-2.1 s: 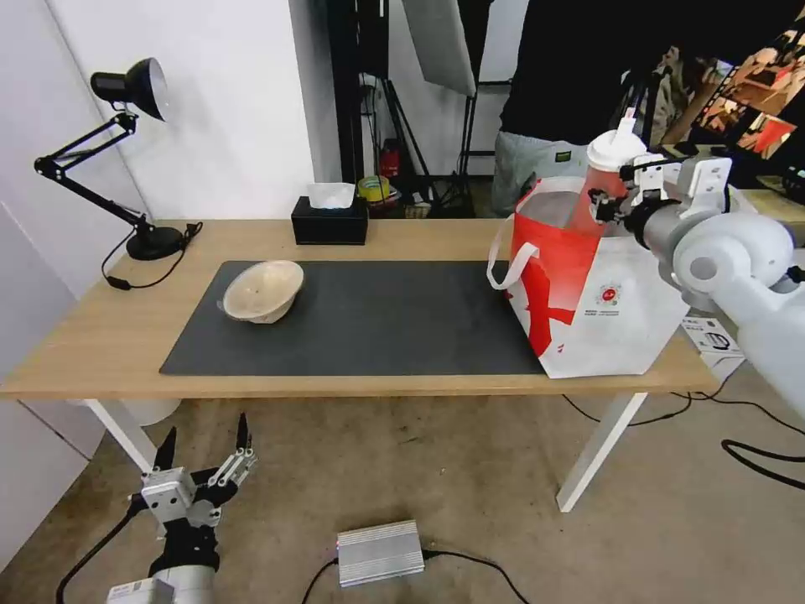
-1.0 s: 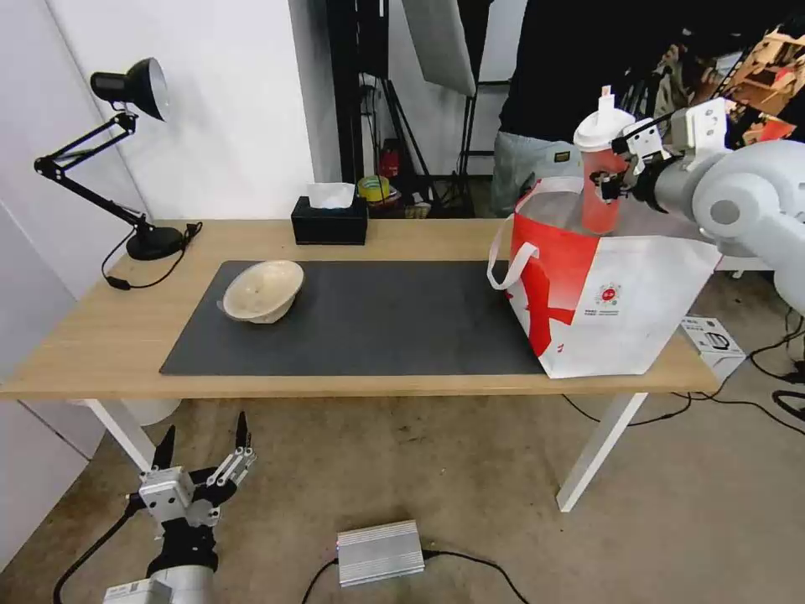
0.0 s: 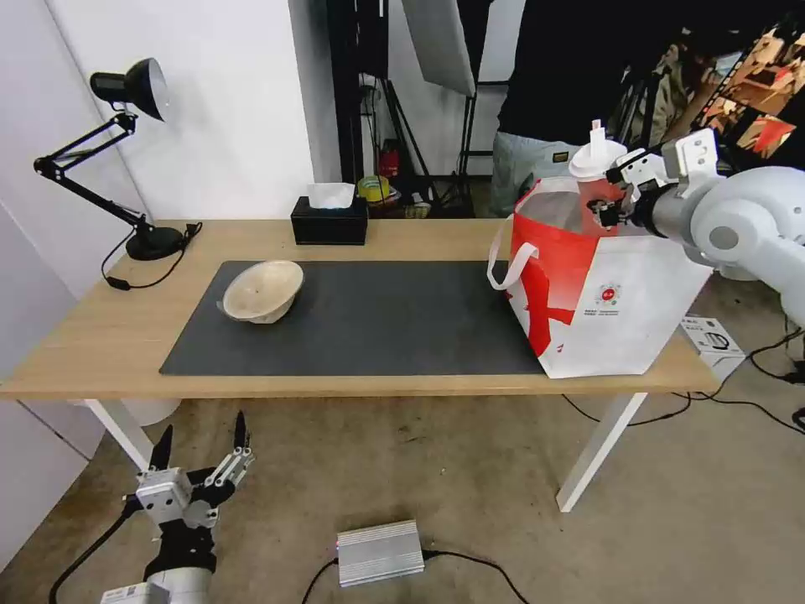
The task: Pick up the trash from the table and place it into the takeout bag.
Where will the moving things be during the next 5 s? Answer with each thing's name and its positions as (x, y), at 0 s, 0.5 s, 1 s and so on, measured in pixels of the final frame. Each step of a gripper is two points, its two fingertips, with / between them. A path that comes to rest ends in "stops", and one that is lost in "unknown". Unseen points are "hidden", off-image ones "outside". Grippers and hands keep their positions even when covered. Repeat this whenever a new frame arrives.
robot's left gripper: (169, 432)/(242, 416) (172, 431)/(245, 415) (169, 430)/(243, 415) (168, 427)/(242, 412) (165, 425)/(240, 410) (155, 425)/(232, 409) (149, 427)/(227, 410) (138, 433)/(217, 411) stops
robot's right gripper: (595, 202)/(591, 203) (609, 187)/(573, 204) (618, 186)/(562, 213) (619, 183)/(562, 210) (618, 154)/(557, 177) (617, 93)/(545, 108) (594, 144)/(522, 153) (548, 215)/(483, 221) (533, 271)/(469, 280) (547, 343)/(481, 349) (555, 386)/(490, 390)

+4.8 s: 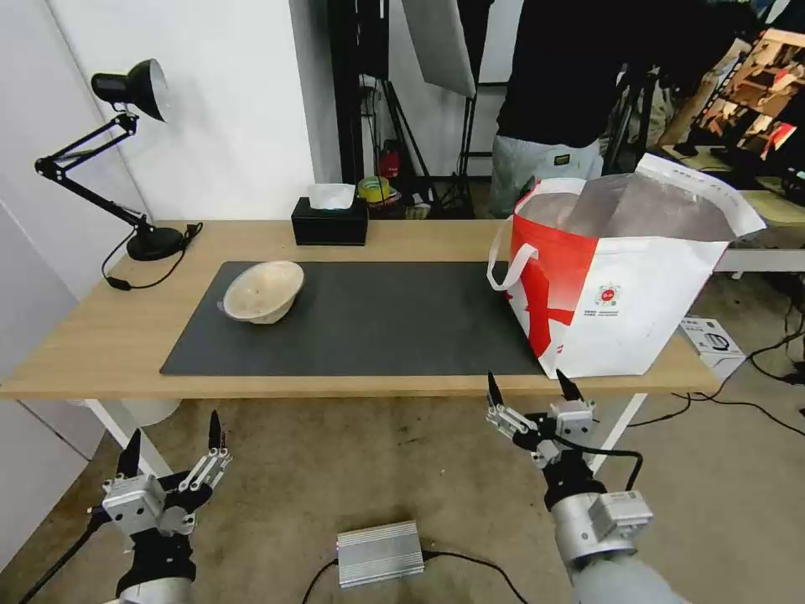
robot's left gripper: (136, 437)/(216, 415) (137, 437)/(216, 416) (138, 437)/(217, 416) (130, 434)/(210, 411) (107, 438)/(182, 402) (140, 413)/(193, 374) (147, 361)/(169, 312) (170, 349)/(191, 301) (170, 363)/(196, 316) (180, 364)/(205, 317) (183, 350)/(207, 305)
robot's right gripper: (557, 374)/(491, 378) (554, 396)/(489, 400) (554, 404)/(489, 407) stops

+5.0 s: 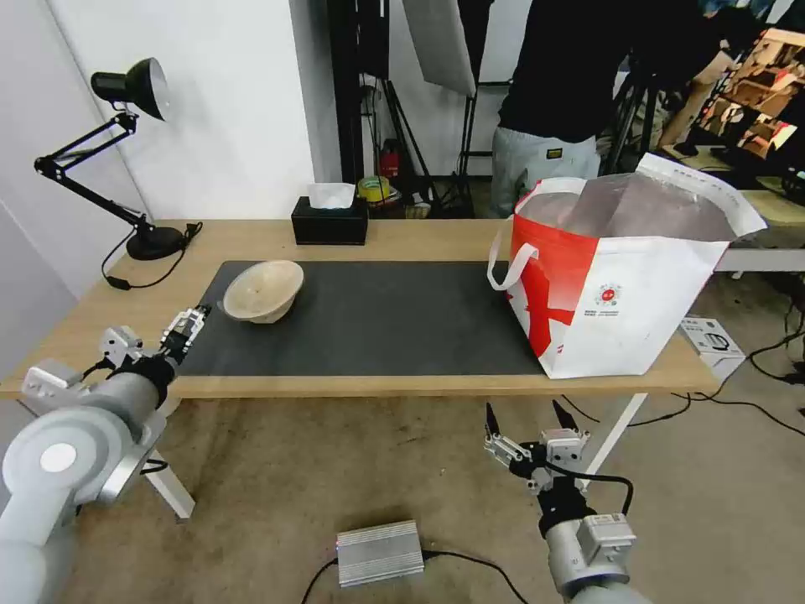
beige disposable bowl: (263, 292) (263, 292) (263, 292) (263, 292) (263, 292) (263, 292) (263, 292) (263, 292) (265, 290) (271, 285) (277, 281)
robot's left gripper: (183, 350)/(207, 305) (194, 342)/(216, 296) (211, 334)/(228, 287) (222, 331)/(239, 286) (210, 332)/(228, 288) (222, 333)/(239, 290) (238, 329)/(255, 287) (243, 327)/(260, 286) (252, 318)/(269, 278) (261, 312)/(276, 276) (256, 301)/(262, 286)

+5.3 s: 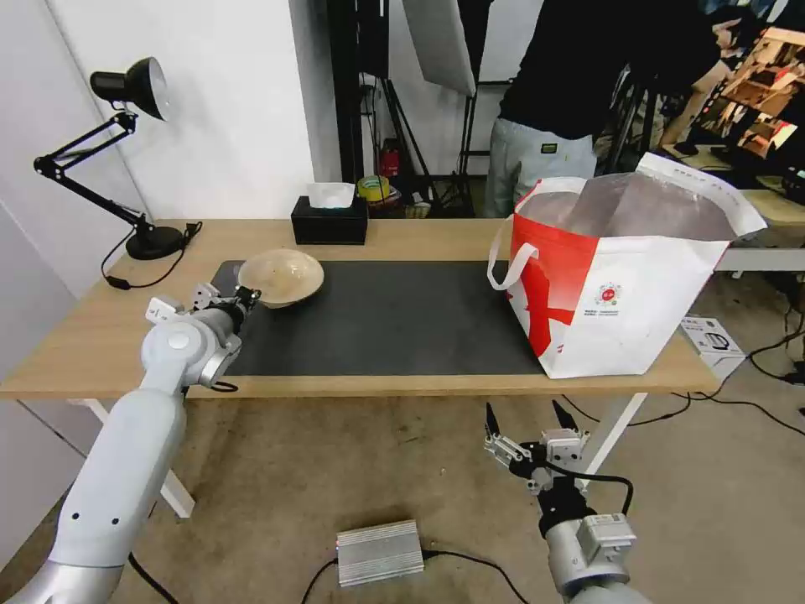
beige disposable bowl: (280, 278) (280, 268) (289, 242) (317, 198) (347, 164) (375, 138) (420, 116) (484, 110) (541, 113) (583, 127) (592, 151)
robot's left gripper: (258, 293)/(259, 292) (255, 297)/(255, 297) (255, 265)/(255, 265) (274, 218)/(274, 218) (321, 194)/(321, 194) (336, 167)/(337, 167) (376, 138)/(376, 138) (435, 138)/(435, 138) (486, 137)/(486, 137) (534, 145)/(534, 145) (540, 162)/(540, 162)

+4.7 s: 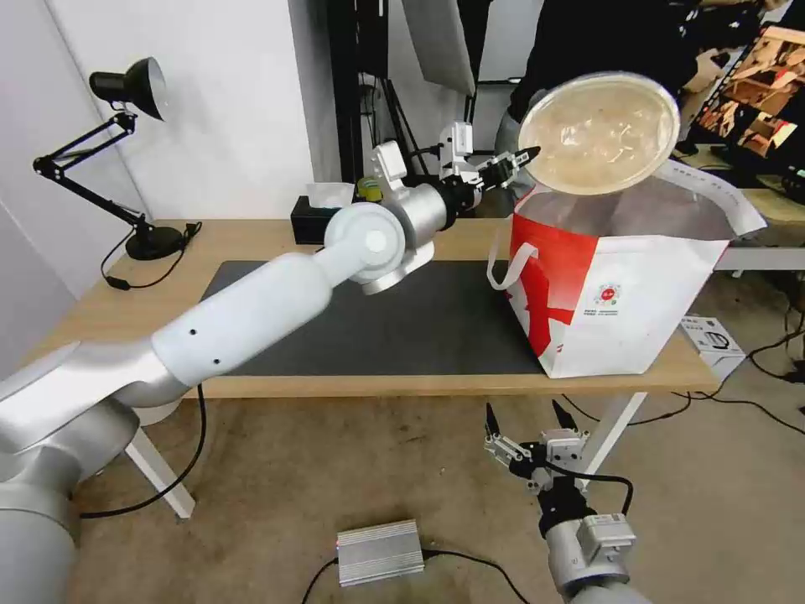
beige disposable bowl: (599, 133) (587, 162) (580, 180) (582, 191) (572, 195) hidden hidden hidden hidden hidden hidden
robot's left gripper: (536, 152)/(536, 152) (536, 169)/(536, 169) (533, 179)/(533, 179) (536, 185)/(537, 185) (529, 189)/(530, 190) (519, 178)/(546, 193) (496, 157)/(545, 181) (371, 144)/(424, 164) (246, 181)/(311, 203) (224, 254)/(290, 267) (173, 328)/(253, 333)

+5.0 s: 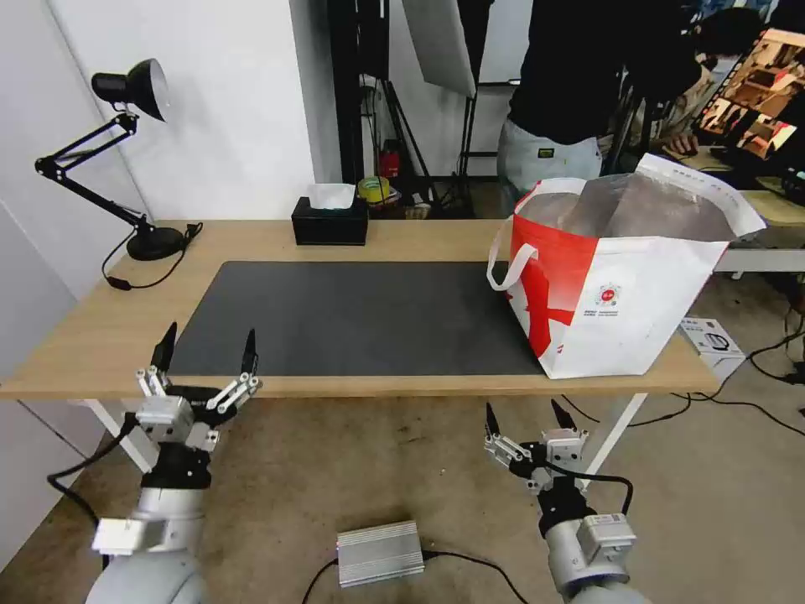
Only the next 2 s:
robot's left gripper: (173, 328)/(253, 333) (163, 353)/(250, 357) (201, 400)/(281, 400) (212, 416)/(288, 414) (211, 416)/(287, 414)

